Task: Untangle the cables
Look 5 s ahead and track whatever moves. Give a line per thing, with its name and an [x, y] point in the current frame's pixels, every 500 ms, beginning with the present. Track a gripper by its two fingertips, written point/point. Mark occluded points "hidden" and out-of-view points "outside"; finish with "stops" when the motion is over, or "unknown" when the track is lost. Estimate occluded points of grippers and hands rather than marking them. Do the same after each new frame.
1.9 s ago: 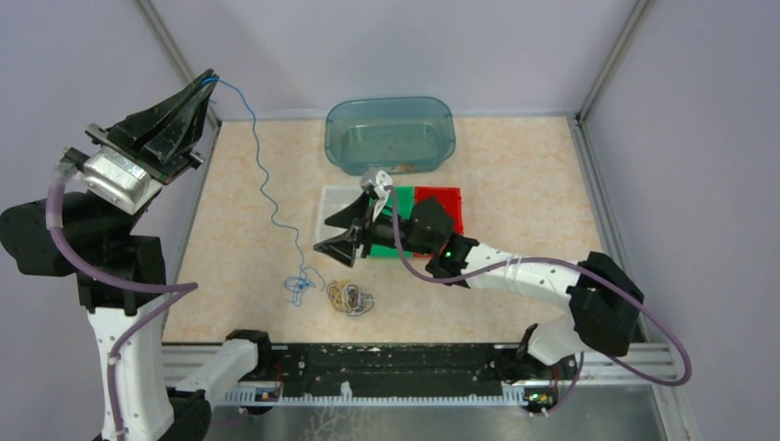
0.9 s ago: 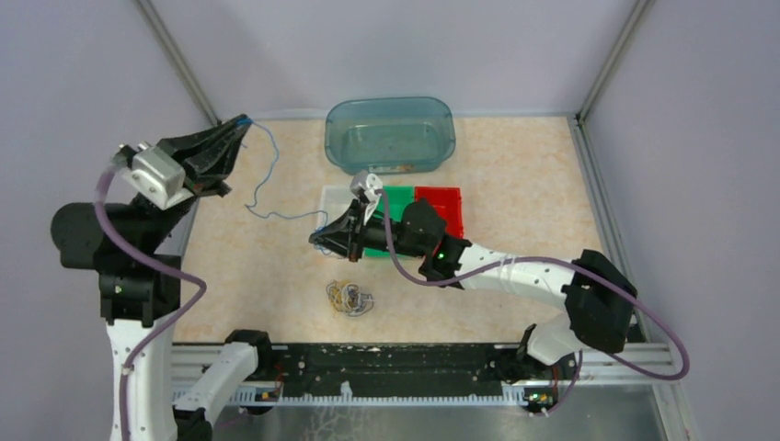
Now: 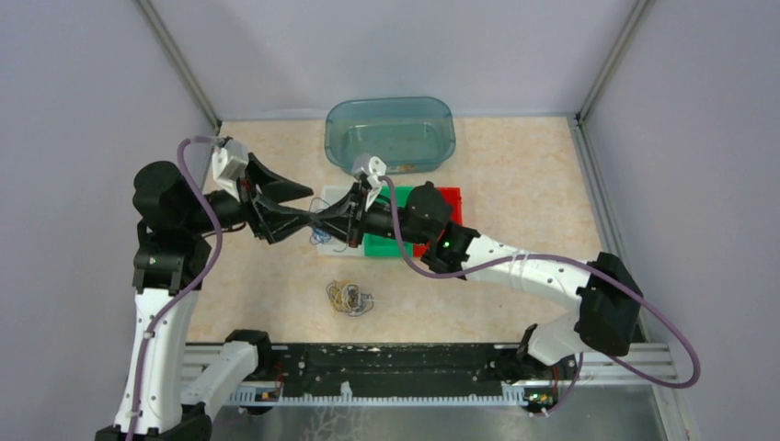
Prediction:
light blue cable: [322, 227] [328, 239] [324, 235] [322, 228] [321, 221] [313, 212] [292, 187] [288, 181] [298, 186] [309, 199] [313, 207]
light blue cable: [323, 238] [325, 242] [322, 240] [325, 240] [329, 240] [321, 253] [321, 236] [317, 225] [315, 218] [323, 225] [328, 235]
robot's left gripper: [313, 191]/[319, 214] [315, 202]/[319, 214] [318, 205]/[320, 214] [319, 208]/[319, 208] [314, 194]/[314, 194] [308, 177]/[308, 177] [272, 128]/[272, 128] [244, 102]/[244, 102] [285, 144]/[285, 144] [299, 172]/[299, 172] [301, 177]/[301, 177]
robot's right gripper: [307, 219]/[307, 219] [310, 219]/[310, 218] [310, 219]/[310, 219] [309, 220]/[309, 219] [301, 226]/[304, 217] [302, 244]/[304, 239] [311, 265]/[313, 259] [322, 276]/[329, 265] [318, 216]/[329, 192] [299, 236]/[305, 213] [313, 231]/[314, 200]

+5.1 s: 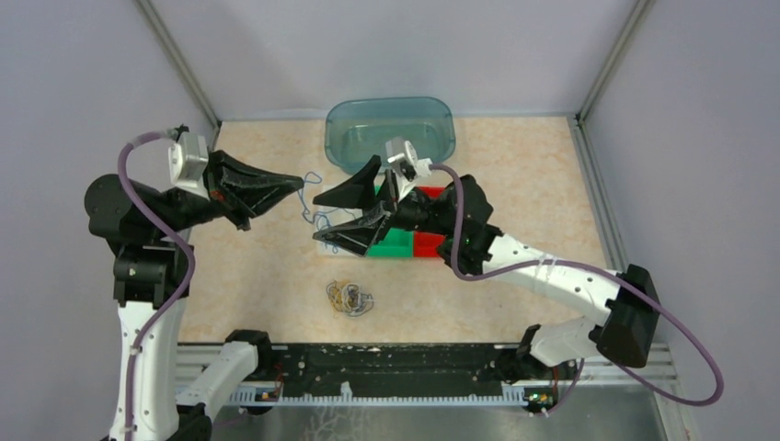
light blue cable: [313, 207] [311, 208] [308, 213] [302, 198] [288, 143] [272, 129] [288, 149] [294, 167] [304, 178] [315, 187] [319, 198]
light blue cable: [328, 234] [326, 241] [322, 258] [317, 274] [319, 283] [325, 284] hidden [391, 233] stops
robot's left gripper: [302, 179]/[302, 179] [304, 181]/[304, 181] [302, 173]/[302, 173] [290, 147]/[290, 147] [265, 112]/[265, 112] [247, 84]/[247, 84] [266, 111]/[266, 111] [265, 125]/[265, 125] [276, 137]/[276, 137] [298, 163]/[298, 163] [300, 168]/[300, 168]
robot's right gripper: [313, 231]/[313, 199] [301, 232]/[300, 206] [289, 241]/[287, 229] [289, 257]/[289, 252] [299, 272]/[299, 270] [307, 272]/[307, 271] [365, 212]/[367, 211] [378, 211]/[390, 205] [374, 177]/[399, 165] [362, 194]/[381, 163] [302, 218]/[313, 183]

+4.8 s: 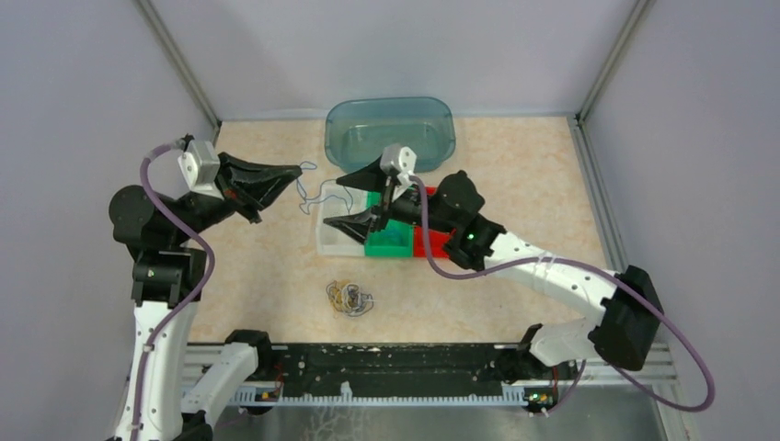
light blue cable: [322, 191] [317, 203] [325, 197] [385, 189] [388, 222] [390, 229] stops
robot's left gripper: [300, 167]/[300, 167] [300, 169]/[300, 169] [286, 148]/[309, 184] [275, 140]/[305, 171] [273, 140]/[304, 170] [273, 139]/[304, 169] [273, 138]/[304, 167] [273, 139]/[304, 168] [287, 164]/[315, 191] [290, 169]/[317, 198] [292, 172]/[318, 202]
robot's right gripper: [324, 217]/[335, 180] [292, 208]/[296, 195] [303, 191]/[303, 190] [369, 177]/[369, 176] [377, 194]/[377, 194] [385, 210]/[395, 206] [381, 204]/[396, 197] [379, 208]/[398, 200] [346, 279]/[358, 263] [346, 293]/[354, 283] [349, 292]/[351, 290]

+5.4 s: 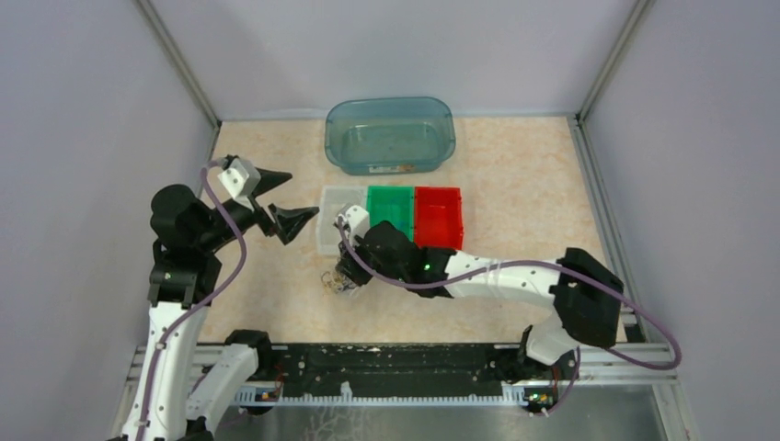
dark blue cable: [344, 281] [334, 273] [331, 275] [327, 274] [323, 267] [319, 252] [317, 252] [319, 247] [325, 245] [326, 260] [315, 267]
yellow, white and dark cable bundle: [341, 281] [330, 275] [326, 278] [322, 278] [320, 271] [317, 256] [316, 256] [319, 254] [326, 253] [327, 266] [317, 270]
robot's left gripper: [293, 175]/[318, 207] [309, 202]/[323, 233] [320, 231]/[325, 258] [324, 247]/[325, 262] [321, 239]/[321, 239] [317, 226]/[317, 226] [316, 220]/[316, 220] [307, 197]/[307, 197] [304, 201]/[304, 201] [310, 212]/[310, 212] [312, 216]/[312, 216]
robot's right gripper: [336, 267]/[337, 267] [330, 255]/[330, 254] [326, 254]/[327, 253] [324, 253]/[324, 252] [317, 253]/[327, 235] [337, 250]/[351, 230] [310, 252]/[320, 234] [341, 268]/[343, 265] [358, 268]/[370, 254] [332, 253]/[341, 235] [308, 250]/[316, 231]

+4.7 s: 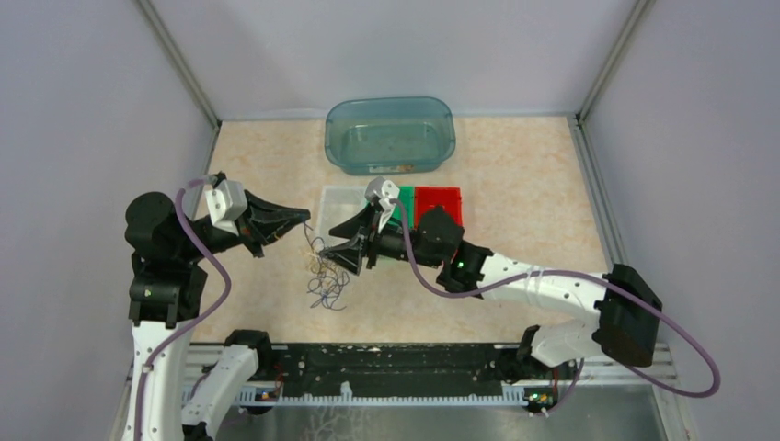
dark blue cable: [324, 268] [314, 267] [329, 269] [333, 269] [323, 271] [323, 273] [324, 269] [320, 264] [316, 266] [317, 236] [298, 209]
yellow, white and dark cable bundle: [325, 273] [316, 270] [338, 275] [344, 275] [332, 275] [332, 276] [334, 273] [329, 270] [321, 274] [329, 280] [337, 296]
robot's left gripper: [310, 213]/[310, 213] [312, 217]/[312, 217] [308, 205]/[316, 230] [313, 223]/[319, 243] [320, 232]/[324, 253] [324, 245]/[324, 246] [326, 245]/[326, 245] [322, 234]/[322, 234] [321, 229]/[321, 229] [313, 202]/[313, 202] [280, 155]/[280, 155]
robot's right gripper: [320, 251]/[328, 232] [305, 247]/[309, 239] [332, 248]/[332, 248] [339, 244]/[339, 244] [328, 242]/[328, 241] [325, 242]/[325, 242] [323, 242]/[323, 240] [323, 258]/[329, 235] [305, 261]/[307, 247] [309, 277]/[312, 266] [319, 286]/[325, 276]

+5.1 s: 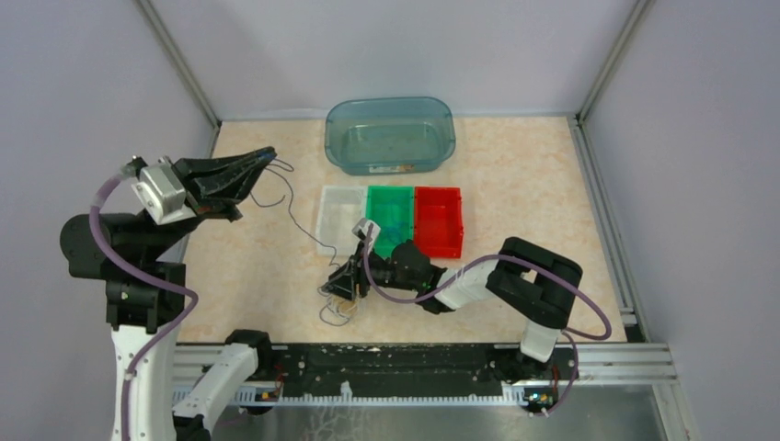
dark blue cable: [291, 203] [260, 135] [281, 174] [302, 197] [307, 207] [306, 212] [308, 215] [336, 205] [357, 198] [374, 195] [385, 192]
robot's left gripper: [274, 148]/[274, 148] [239, 108]/[239, 108] [255, 125]/[255, 125] [294, 160]/[294, 160] [303, 173]/[303, 173] [305, 180]/[305, 180] [307, 183]/[307, 183] [318, 185]/[319, 187] [322, 177]/[338, 206] [302, 174]/[328, 199] [298, 173]/[324, 198]
robot's right gripper: [322, 287]/[327, 278] [327, 294]/[339, 277] [325, 266]/[337, 239] [338, 248]/[351, 219] [319, 246]/[332, 216] [307, 239]/[316, 214] [303, 226]/[307, 212] [338, 210]/[338, 210] [381, 192]/[381, 192] [384, 193]/[385, 193] [383, 199]/[384, 199]

